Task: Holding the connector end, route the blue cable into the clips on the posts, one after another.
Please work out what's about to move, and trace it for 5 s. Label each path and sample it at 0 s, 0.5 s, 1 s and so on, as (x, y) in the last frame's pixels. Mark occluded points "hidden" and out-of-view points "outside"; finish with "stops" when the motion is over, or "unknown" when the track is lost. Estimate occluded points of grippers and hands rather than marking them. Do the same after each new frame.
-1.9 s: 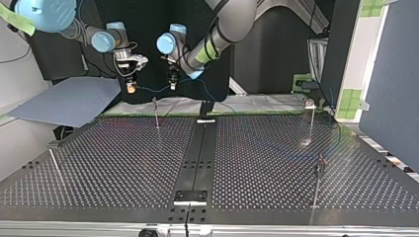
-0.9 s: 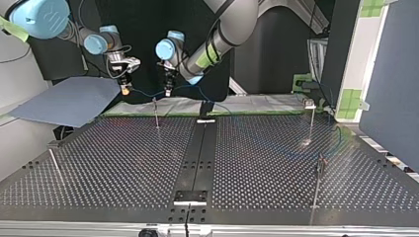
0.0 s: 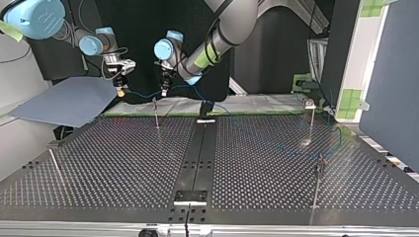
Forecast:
robot's left gripper: (163, 93) (166, 98) (166, 102) (169, 104) (167, 112) (166, 108) (170, 112) (170, 118) (173, 120) (174, 118) (178, 116)
robot's right gripper: (124, 91) (124, 92) (124, 94) (125, 96) (123, 100) (127, 99) (127, 101) (125, 104) (123, 108) stops

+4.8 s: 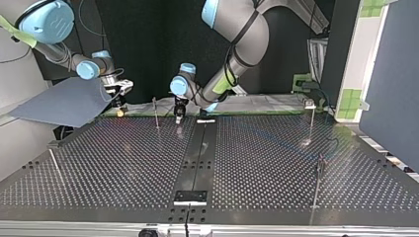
blue cable: (246, 126) (249, 120) (258, 110) (249, 124) (252, 119) stops
robot's left gripper: (177, 118) (174, 111) (163, 109) (171, 94) (168, 86) (163, 90) (161, 91) (162, 92) (163, 93) (163, 93) (168, 91)

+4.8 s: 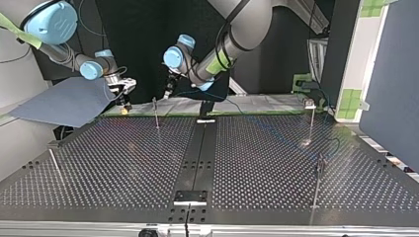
blue cable: (250, 119) (250, 119) (250, 119) (250, 119) (250, 119) (250, 119) (249, 121) (247, 122) (245, 123) (243, 124) (240, 124)
robot's left gripper: (166, 93) (167, 86) (165, 87) (164, 89) (170, 90) (176, 82) (186, 72) (198, 64) (209, 50) (216, 44) (217, 49)
robot's right gripper: (127, 109) (127, 109) (127, 108) (127, 108) (127, 108) (127, 108) (126, 108) (123, 106) (117, 106) (109, 110) (102, 122)

